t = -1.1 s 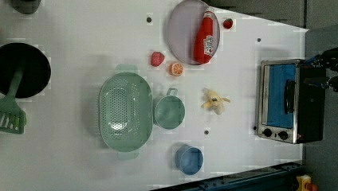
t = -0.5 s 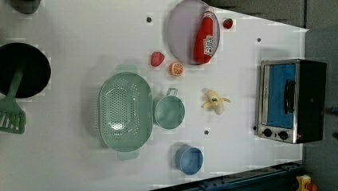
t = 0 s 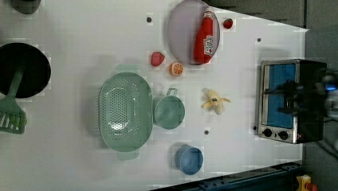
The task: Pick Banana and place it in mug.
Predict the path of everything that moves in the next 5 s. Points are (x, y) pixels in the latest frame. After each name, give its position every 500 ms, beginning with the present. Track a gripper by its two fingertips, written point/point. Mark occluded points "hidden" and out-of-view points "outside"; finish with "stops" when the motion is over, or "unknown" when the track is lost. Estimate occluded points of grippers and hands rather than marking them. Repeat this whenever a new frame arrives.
peeled yellow toy banana: (215, 102) (215, 102) (211, 103) (215, 104) (220, 104) (224, 104) (220, 109) (216, 114) (209, 118) (186, 115) (168, 112)
black robot gripper: (263, 92)/(278, 110) (229, 98)/(244, 111) (209, 101)/(224, 111) (208, 102)/(222, 110) (214, 103)/(225, 109) (218, 104)/(227, 109) (213, 108)/(224, 115) (208, 113)/(221, 121) (201, 116)/(214, 126) (178, 112)/(192, 126) (169, 106)/(184, 125)

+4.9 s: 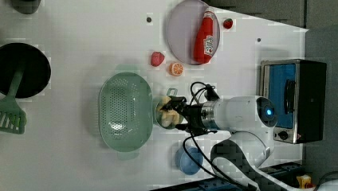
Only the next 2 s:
black robot gripper: (160, 109)/(175, 127) (197, 98)/(212, 119) (224, 89)/(239, 114) outside outside

